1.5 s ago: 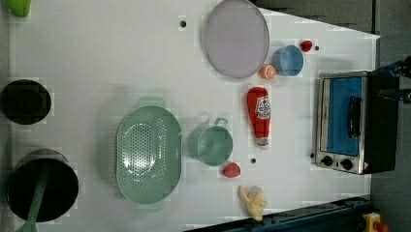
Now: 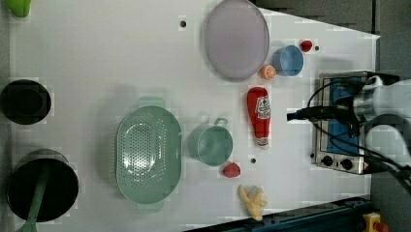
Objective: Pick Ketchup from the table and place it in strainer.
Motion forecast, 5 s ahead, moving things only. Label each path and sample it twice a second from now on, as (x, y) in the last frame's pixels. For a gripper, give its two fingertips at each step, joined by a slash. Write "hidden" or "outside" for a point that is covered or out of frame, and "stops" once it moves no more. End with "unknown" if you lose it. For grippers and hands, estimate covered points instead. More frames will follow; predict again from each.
red ketchup bottle: (259, 115) (259, 115) (259, 115) (263, 115) (301, 114) (318, 107) (278, 114) (224, 130) (170, 146) (148, 152) (147, 153)
robot gripper: (288, 117)/(302, 114) (273, 108)/(285, 108) (255, 113)/(264, 113) (251, 119)/(260, 120) (286, 118)/(297, 119) (299, 111)/(311, 113) (258, 118)/(269, 120) (206, 133)/(215, 134) (154, 147)/(160, 148) (149, 140)/(154, 142) (213, 121)/(223, 120)

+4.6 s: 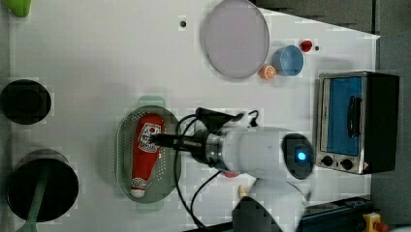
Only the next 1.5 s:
robot gripper: (151, 138)/(156, 140) (224, 120)/(235, 119) (339, 117)/(359, 121) (393, 118)/(402, 122)

